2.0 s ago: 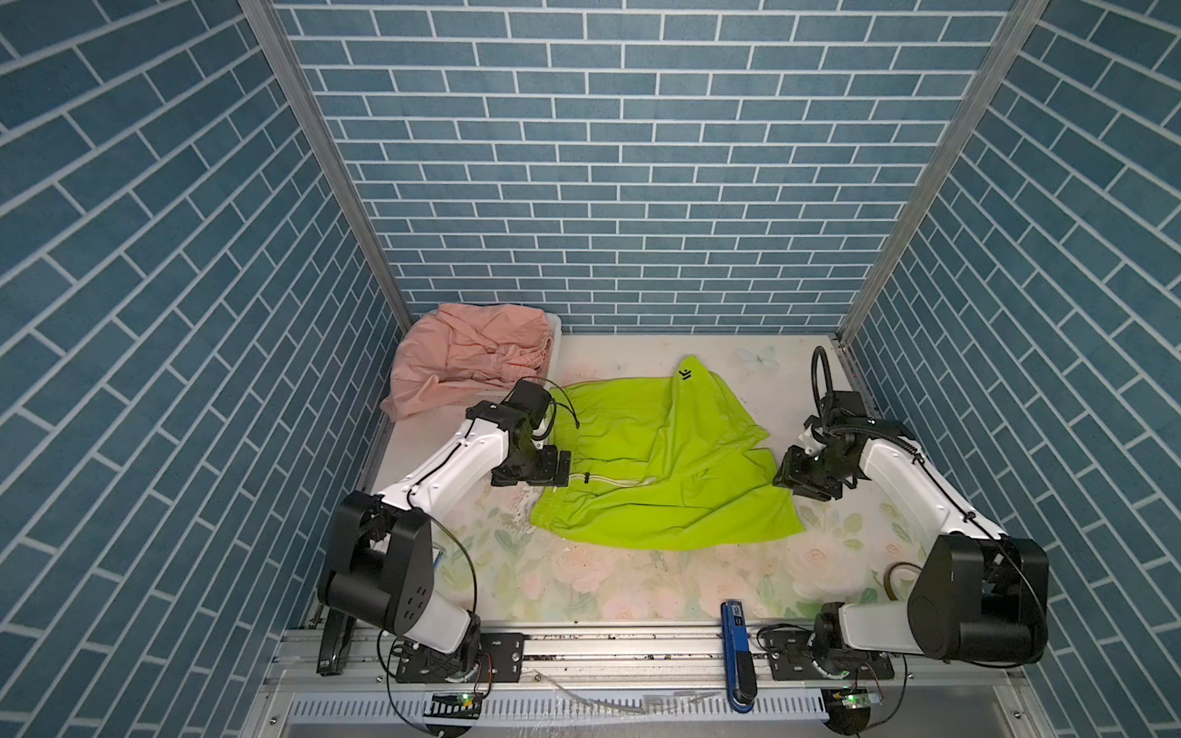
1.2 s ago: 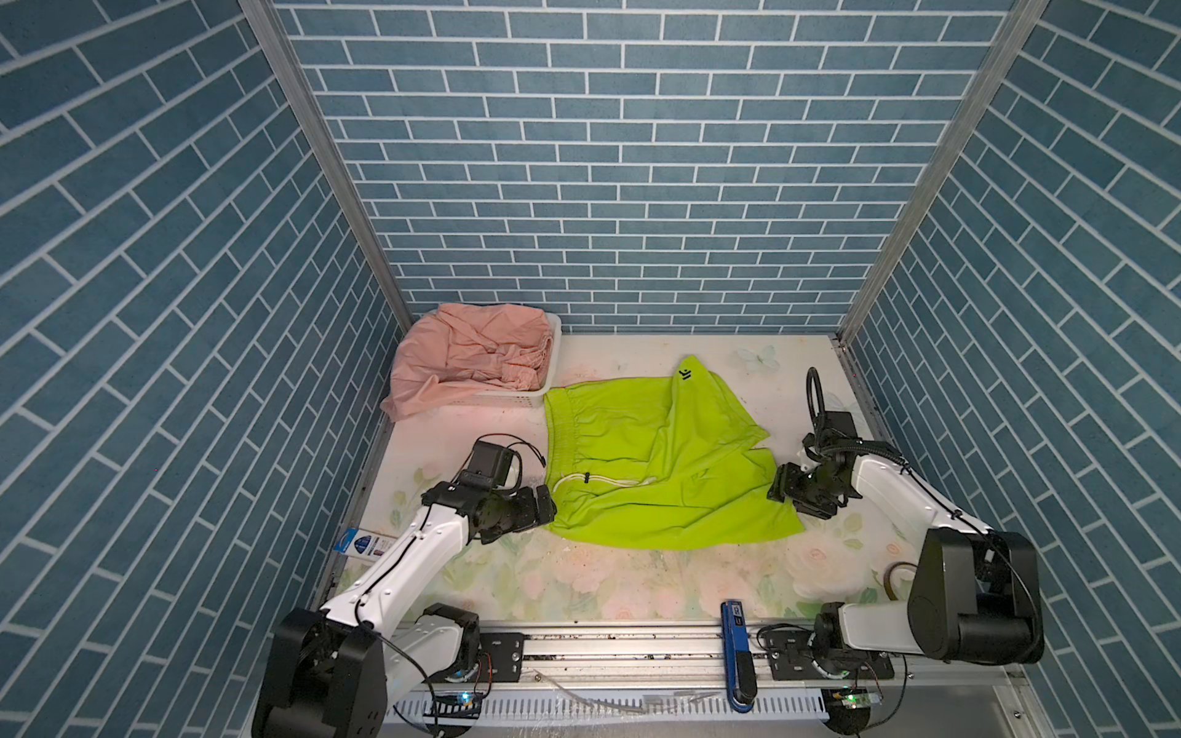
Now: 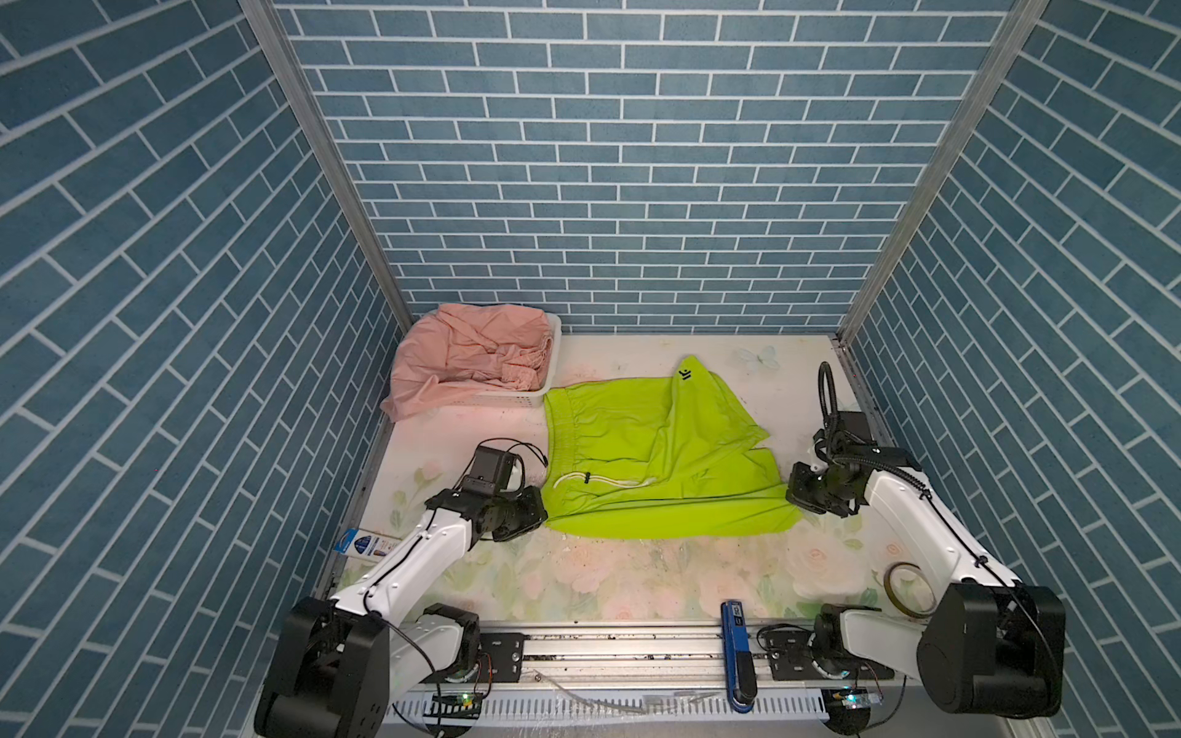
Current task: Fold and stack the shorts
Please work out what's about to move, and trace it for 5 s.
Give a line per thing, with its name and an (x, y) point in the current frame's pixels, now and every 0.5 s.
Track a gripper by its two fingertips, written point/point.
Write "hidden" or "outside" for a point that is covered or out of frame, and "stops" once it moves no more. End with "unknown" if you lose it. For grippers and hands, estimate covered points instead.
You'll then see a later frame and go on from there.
lime green shorts: (661, 458) (661, 459) (661, 461) (658, 462) (650, 455) (642, 447) (623, 448) (620, 448) (620, 448) (629, 452) (659, 469)
robot's left gripper: (544, 516)/(546, 515) (540, 480)/(542, 479) (520, 497)/(523, 497) (523, 481)/(526, 480) (517, 456)/(519, 455) (514, 447)/(516, 446) (474, 451)/(512, 436) (470, 418)/(512, 400) (483, 457)/(523, 435) (488, 459)/(529, 439) (520, 475)/(561, 464)
robot's right gripper: (793, 499)/(793, 499) (819, 459)/(819, 459) (824, 454)/(824, 454) (787, 398)/(788, 398) (755, 370)/(756, 370) (727, 362)/(727, 362) (710, 353)/(731, 352) (727, 423)/(752, 426) (716, 455)/(741, 460) (732, 476)/(733, 477) (765, 494)/(787, 501)

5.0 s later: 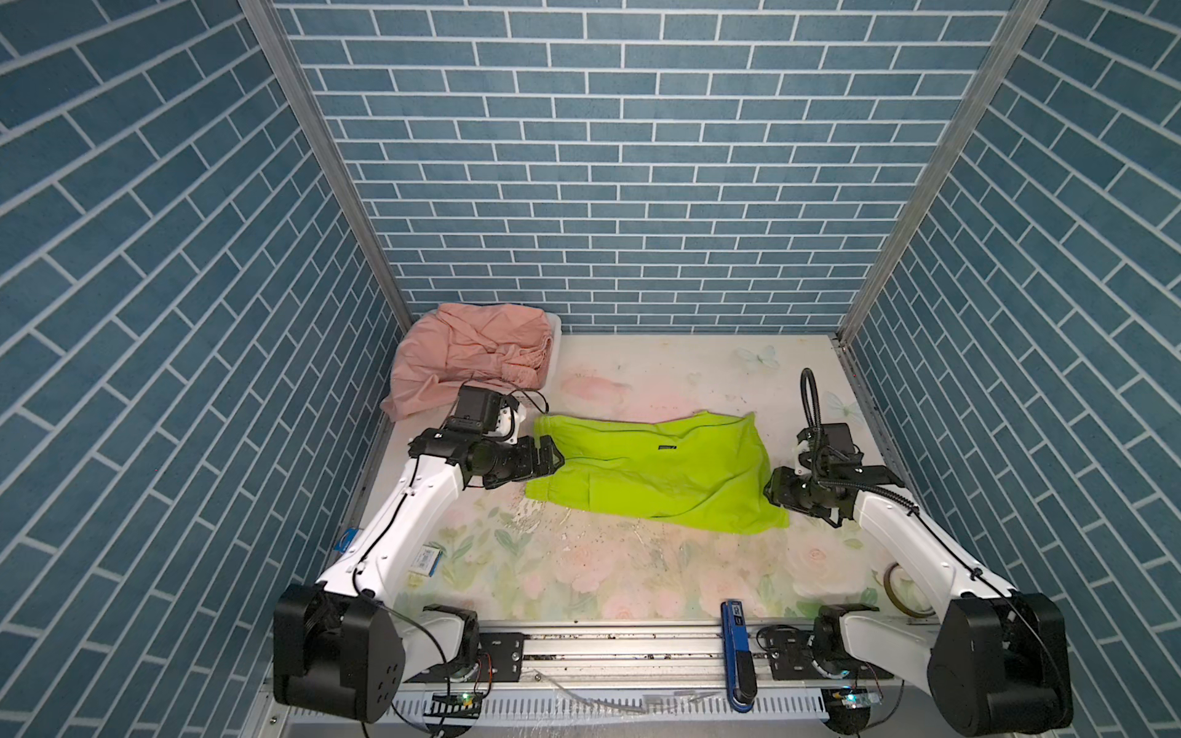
robot's left gripper: (522, 472)/(563, 461) (546, 438)/(582, 432) (550, 437)/(586, 432) (548, 438)/(584, 432) (547, 438)/(584, 433) (543, 435)/(581, 428) (528, 442)/(567, 431) (545, 461)/(581, 449) (545, 463)/(581, 451) (528, 458)/(569, 447) (486, 438)/(535, 431)
robot's right gripper: (765, 492)/(787, 498) (746, 436)/(770, 441) (738, 412)/(759, 416) (742, 427)/(742, 427) (765, 390)/(765, 390) (760, 404)/(786, 408) (773, 492)/(798, 508) (759, 513)/(780, 534) (764, 512)/(773, 521) (790, 490)/(792, 491) (796, 444)/(824, 463)

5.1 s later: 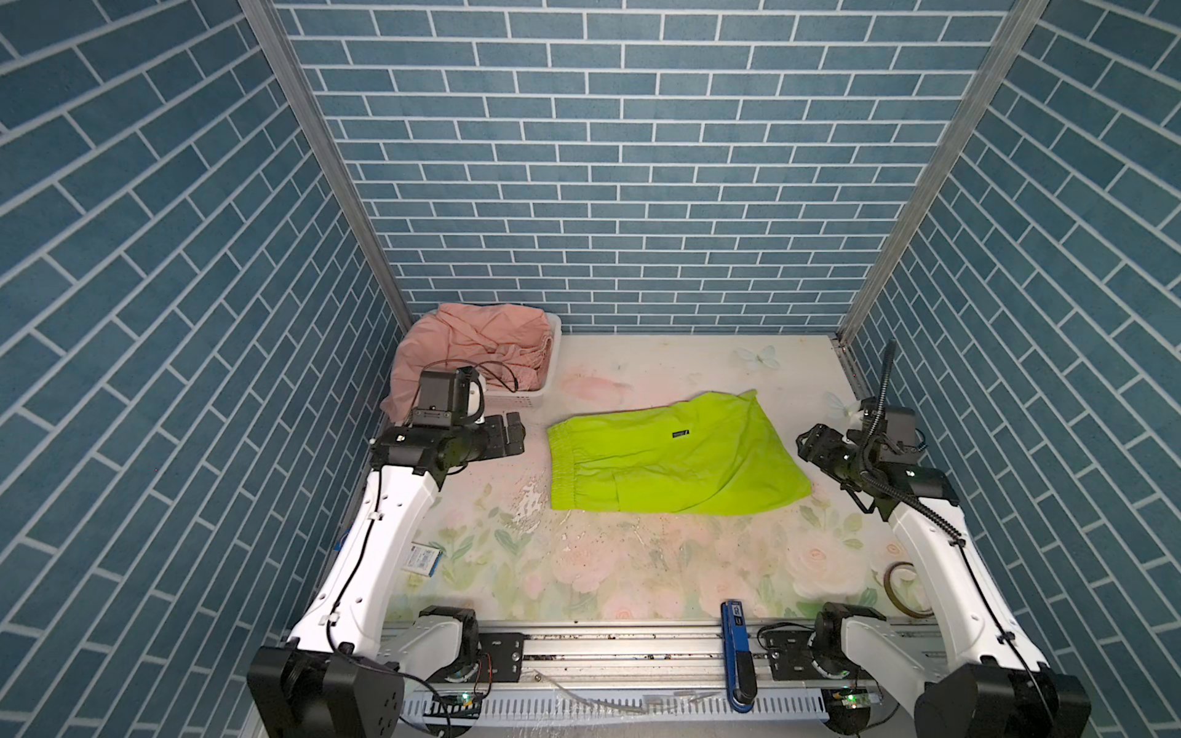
lime green shorts: (679, 458) (679, 458) (679, 458) (679, 458) (679, 458) (677, 458) (673, 458) (667, 459) (656, 463) (623, 483) (590, 498)
robot's left gripper: (475, 440)/(524, 432) (431, 459)/(478, 438) (418, 464)/(460, 436) (419, 465)/(461, 437) (465, 482)/(497, 451) (514, 489)/(537, 457) (540, 483)/(559, 452) (550, 474)/(566, 448) (561, 459)/(562, 456) (537, 466)/(540, 462) (495, 464)/(499, 460)
robot's right gripper: (799, 439)/(827, 458) (652, 483)/(678, 460) (565, 526)/(576, 483) (568, 508)/(572, 473) (570, 492)/(571, 489) (569, 492)/(570, 489) (564, 484)/(566, 482) (560, 479)/(561, 476) (553, 496)/(564, 475) (628, 479)/(628, 479) (569, 553)/(569, 552)

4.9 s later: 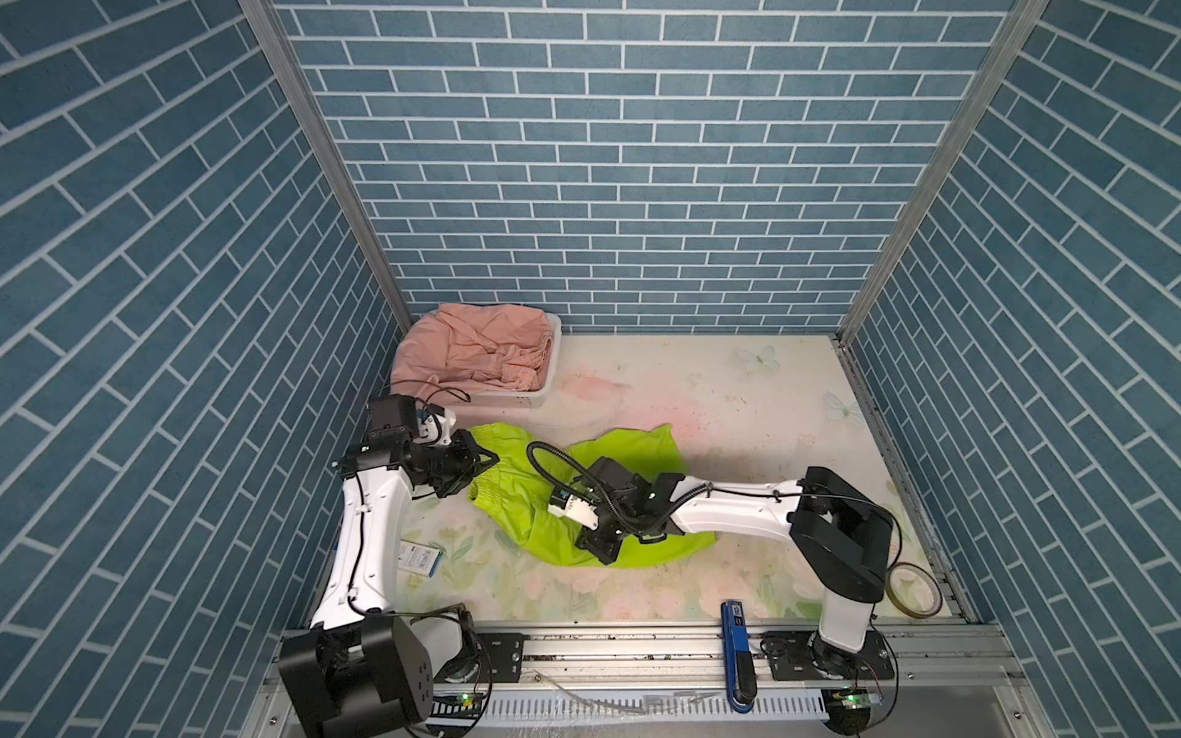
lime green shorts: (590, 496) (586, 502) (589, 504) (595, 505) (600, 506) (609, 506) (620, 506) (630, 509) stops
robot's left gripper: (495, 462)/(498, 458) (484, 458)/(489, 454) (487, 460)/(492, 456) (514, 455)/(519, 453) (541, 451)/(546, 448) (573, 449)/(578, 447) (618, 456)/(623, 455) (629, 476)/(669, 469) (590, 423)/(638, 420) (507, 453)/(555, 442) (501, 464)/(549, 457)
robot's right gripper: (578, 545)/(578, 544) (562, 561)/(562, 560) (639, 522)/(640, 521) (675, 555)/(675, 555) (672, 557)/(672, 557) (667, 556)/(667, 556) (658, 553)/(658, 552) (684, 541)/(694, 538) (680, 517)/(699, 509) (661, 537)/(675, 529) (637, 490)/(653, 483)

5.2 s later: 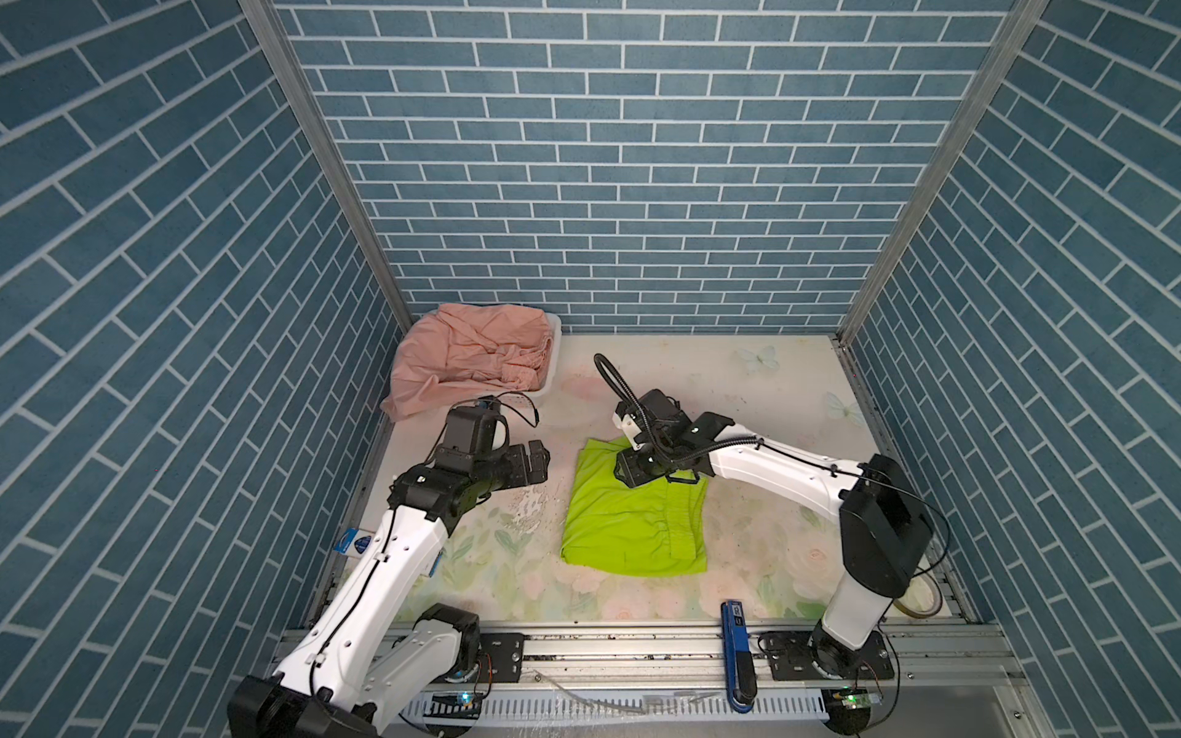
lime green shorts: (635, 509) (635, 509) (635, 509) (635, 509) (636, 508) (636, 506) (661, 475) (717, 414) (740, 408) (748, 403) (761, 391)
robot's left gripper: (502, 464)/(549, 456) (515, 462)/(559, 456) (503, 457)/(549, 451) (473, 460)/(526, 456) (457, 467)/(513, 465) (453, 469)/(508, 464) stops
robot's right gripper: (616, 474)/(632, 468) (627, 493)/(644, 488) (631, 483)/(651, 464) (644, 517)/(659, 489) (637, 520)/(649, 490) (616, 541)/(626, 510) (632, 478)/(651, 459) (697, 390)/(722, 385) (684, 385)/(711, 375) (697, 426)/(725, 415) (746, 426)/(775, 414)

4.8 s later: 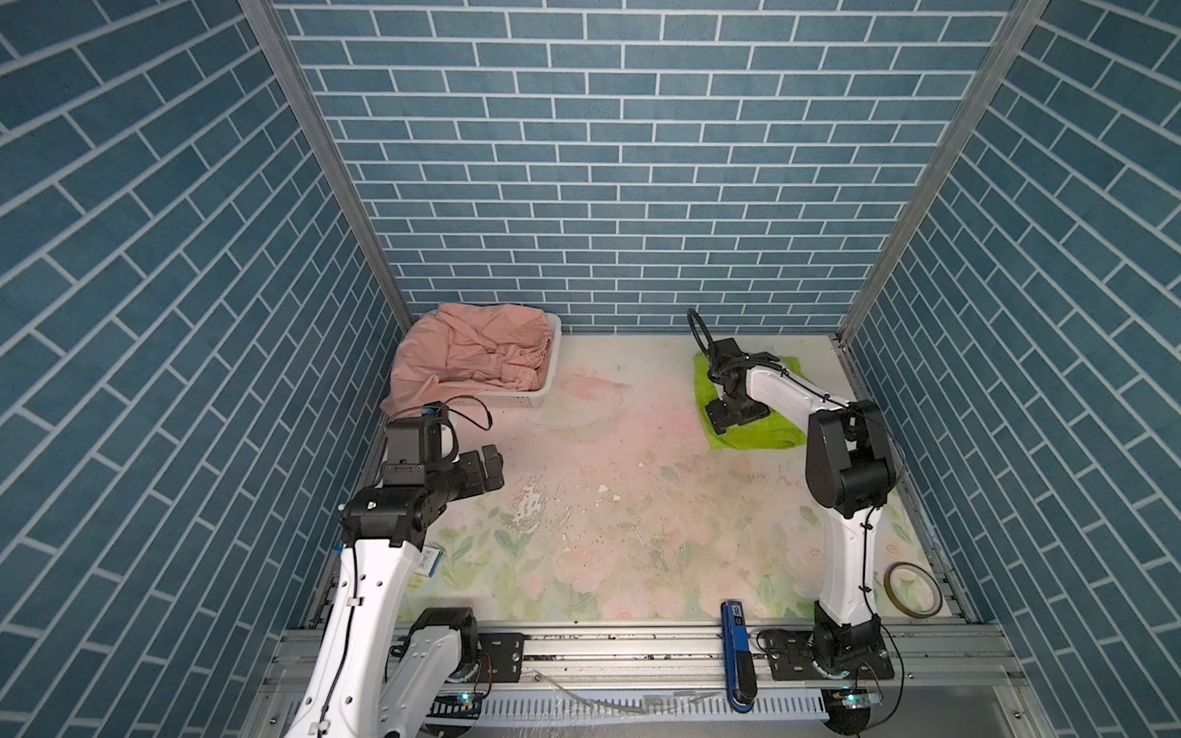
lime green shorts: (753, 400) (770, 381) stops
pink shorts: (469, 356) (469, 356) (469, 356) (469, 356) (469, 356) (469, 356) (469, 356) (469, 356) (469, 355) (490, 357) (529, 426)
robot's left gripper: (450, 471)/(502, 459) (451, 472)/(502, 459) (448, 472)/(499, 459) (444, 472)/(495, 459) (432, 412)/(486, 398) (458, 357)/(506, 350) (497, 358)/(538, 362) (507, 377)/(532, 380) (511, 355)/(514, 355) (490, 282)/(493, 282) (545, 315)/(548, 316)
robot's right gripper: (722, 428)/(752, 416) (754, 410)/(784, 400) (744, 402)/(774, 393) (725, 397)/(756, 390) (673, 461)/(698, 446) (667, 471)/(690, 454) (649, 477)/(672, 460) (647, 478)/(670, 462) (649, 476)/(673, 460) (636, 466)/(658, 450) (638, 446)/(661, 422)

